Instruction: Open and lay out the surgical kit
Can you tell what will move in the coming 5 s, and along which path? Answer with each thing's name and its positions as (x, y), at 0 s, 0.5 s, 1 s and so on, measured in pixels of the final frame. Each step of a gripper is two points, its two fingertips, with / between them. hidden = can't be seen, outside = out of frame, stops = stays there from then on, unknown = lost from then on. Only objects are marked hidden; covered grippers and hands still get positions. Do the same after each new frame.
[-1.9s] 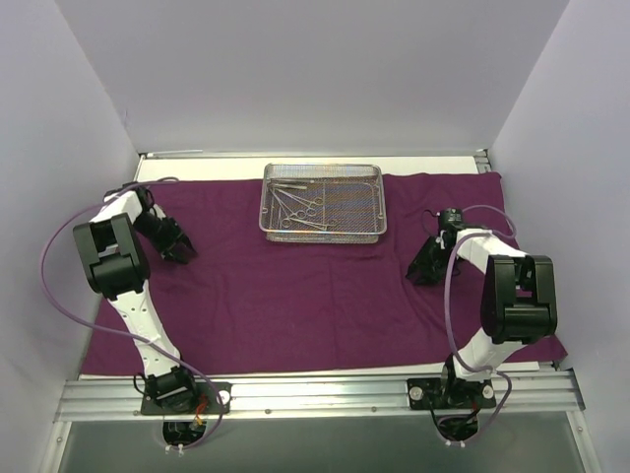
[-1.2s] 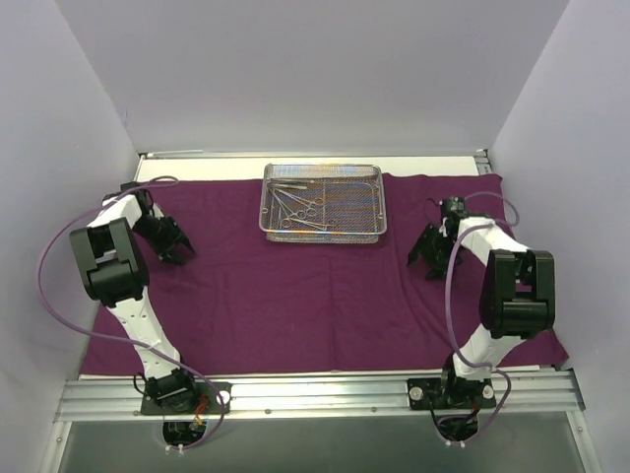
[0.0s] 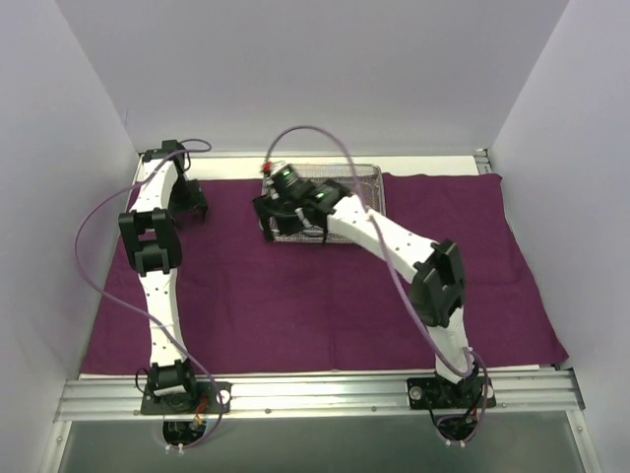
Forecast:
left gripper: (205, 219)/(181, 228) (203, 220)/(180, 230) (193, 216)/(171, 229) (186, 215)/(164, 229) (184, 222)/(161, 235) (194, 234)/(171, 247) (196, 240)/(176, 253) (197, 239)/(176, 253) (210, 238)/(191, 253) stops
right gripper: (268, 240)/(285, 235) (257, 298)/(279, 287) (248, 295)/(267, 284) (246, 292)/(265, 281) (271, 289)/(289, 278) (334, 283)/(352, 276) (366, 299)/(381, 294) (381, 247)/(401, 249) (427, 200)/(442, 204) (440, 191)/(448, 195) (439, 191)/(446, 194)

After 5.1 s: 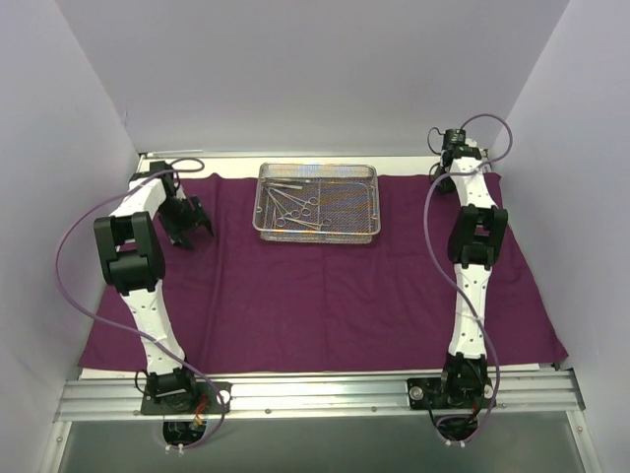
wire mesh tray: (317, 203) (317, 203) (317, 203) (317, 203) (317, 203) (317, 203) (318, 201) (308, 200) (290, 205) (266, 243) (254, 264)
steel ring-handled forceps: (309, 225) (309, 225) (309, 225) (309, 225) (309, 225) (309, 225) (310, 223) (302, 221) (285, 224) (265, 258) (255, 278)
steel surgical scissors: (270, 215) (270, 215) (270, 215) (270, 215) (270, 215) (270, 215) (271, 214) (263, 216) (245, 227) (225, 277) (218, 299)
steel ring-handled forceps: (281, 209) (281, 209) (281, 209) (281, 209) (281, 209) (281, 209) (281, 207) (272, 205) (253, 210) (226, 249) (215, 271)
long steel ring-handled clamp: (295, 200) (295, 200) (295, 200) (295, 200) (295, 200) (295, 200) (296, 199) (286, 197) (267, 202) (237, 236) (226, 255)
steel tweezers: (285, 186) (285, 186) (285, 186) (285, 186) (285, 186) (285, 186) (285, 185) (275, 184) (254, 190) (224, 230) (213, 250)
left gripper: (214, 235)/(192, 248) (199, 223)/(177, 236) (187, 234)/(166, 248) (195, 224)/(173, 239) (228, 198)/(207, 214) (270, 195)/(247, 206) (266, 202)/(255, 207) (251, 204)/(246, 206) (229, 216)/(224, 218) (203, 269)/(198, 271) (198, 291)/(189, 296)
right gripper: (439, 190)/(446, 193) (433, 176)/(448, 185) (415, 167)/(436, 177) (383, 179)/(406, 189) (375, 183)/(399, 192) (363, 195)/(387, 202) (368, 197)/(380, 200) (363, 191)/(368, 193) (345, 191)/(350, 192) (313, 212)/(318, 212) (300, 231)/(306, 231)

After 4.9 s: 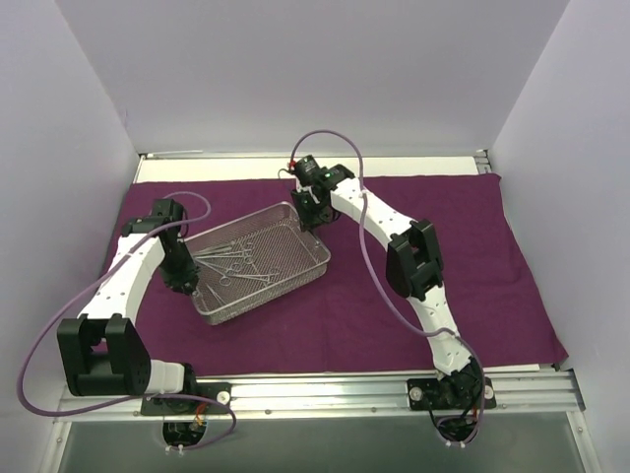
wire mesh tray: (256, 262) (244, 270) stops
steel ring-handled forceps: (256, 277) (250, 283) (248, 284) (248, 284) (248, 284) (248, 284) (249, 290) (247, 286) (252, 269) (262, 262) (275, 260)
left gripper: (195, 291)/(190, 294) (210, 284)/(187, 302) (213, 257)/(186, 275) (227, 260)/(207, 278) (236, 266)/(218, 282) (239, 274)/(225, 287) (233, 283)/(230, 286) (236, 270)/(233, 273) (244, 249)/(241, 250) (256, 238)/(253, 240) (266, 231)/(262, 234)
right gripper: (302, 230)/(307, 230) (290, 236)/(299, 234) (281, 231)/(302, 222) (300, 225)/(321, 219) (318, 228)/(339, 223) (328, 231)/(349, 228) (329, 231)/(350, 228) (322, 221)/(345, 218) (294, 226)/(313, 222) (270, 243)/(287, 237) (264, 251)/(275, 248)

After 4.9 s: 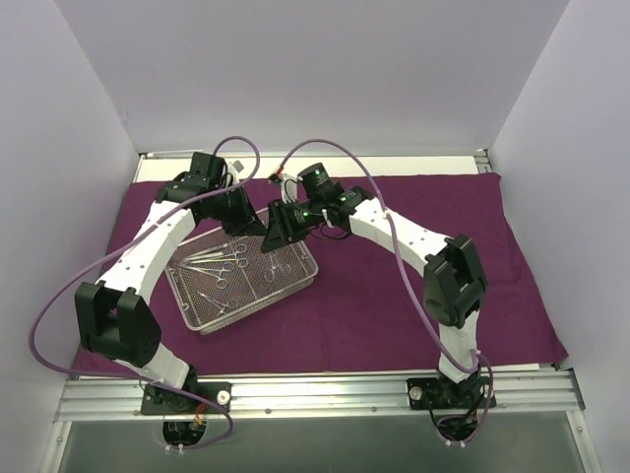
steel ring-handled forceps: (274, 260) (285, 259) (317, 245) (383, 211) (429, 192) (428, 200) (426, 206) (425, 209) hidden hidden (425, 209)
left gripper: (267, 234)/(264, 236) (264, 218)/(250, 224) (258, 211)/(239, 221) (249, 220)/(231, 231) (243, 227)/(225, 237) (243, 227)/(226, 237) (244, 228)/(227, 237) (242, 230)/(224, 242) (232, 248)/(211, 262) (223, 258)/(202, 273) (221, 261)/(203, 275)
right gripper: (262, 251)/(274, 247) (277, 251)/(283, 250) (313, 239)/(316, 240) (382, 209)/(385, 212) (431, 192)/(433, 196) (431, 199)/(432, 203) (428, 203)/(429, 207) (421, 191)/(427, 221) (386, 196)/(405, 216) (377, 201)/(403, 216) (388, 207)/(414, 222)

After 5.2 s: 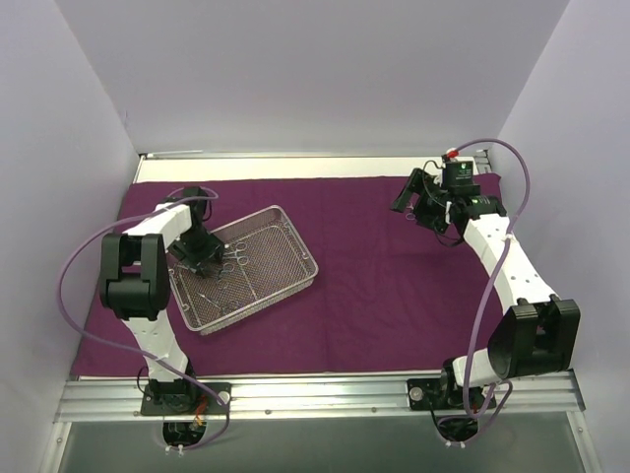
steel surgical scissors: (216, 303) (214, 303) (207, 306) (200, 309) (200, 309) (200, 309) (200, 309) (202, 307) (210, 299) (216, 279) (261, 255)
steel ring-handled forceps: (210, 273) (212, 271) (209, 280) (207, 290) stops
left gripper: (220, 262)/(204, 276) (215, 269)/(211, 273) (219, 269)/(210, 276) (224, 268)/(209, 278) (214, 267)/(198, 275) (208, 277)/(189, 286) (210, 297)/(192, 305) (216, 305)/(202, 313) (217, 302)/(213, 305) (219, 277)/(216, 279) (267, 254)/(263, 255)
right gripper: (392, 209)/(417, 224) (384, 201)/(410, 214) (368, 199)/(395, 209) (352, 200)/(380, 207) (350, 204)/(377, 211) (349, 206)/(376, 213) (349, 209)/(376, 216) (351, 210)/(379, 217) (350, 211)/(378, 218) (349, 210)/(377, 217) (320, 210)/(345, 216)

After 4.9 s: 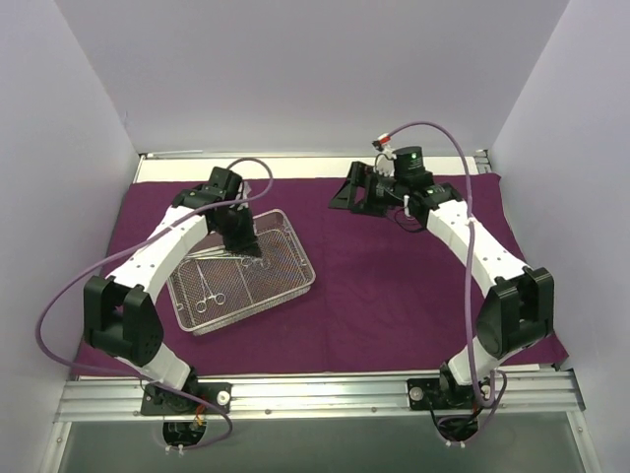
steel surgical scissors: (255, 256) (284, 251) (289, 250) (294, 247) (380, 217) (425, 219) (430, 227) (430, 226) (430, 229) stops
left gripper: (261, 255)/(257, 257) (291, 247)/(287, 248) (295, 248)/(291, 249) (304, 245)/(289, 248) (270, 234)/(253, 242) (254, 235)/(238, 245) (251, 235)/(236, 245) (252, 235)/(237, 245) (251, 236)/(236, 246) (248, 237)/(234, 248) (245, 242)/(230, 253)
right gripper: (330, 206)/(355, 213) (286, 224)/(308, 227) (289, 225)/(308, 228) (296, 227)/(301, 230) (389, 205)/(391, 208) (434, 211)/(436, 215) (438, 220)/(439, 224) (438, 220)/(439, 224) (438, 223)/(440, 229) (437, 221)/(441, 236) (438, 213)/(450, 242)

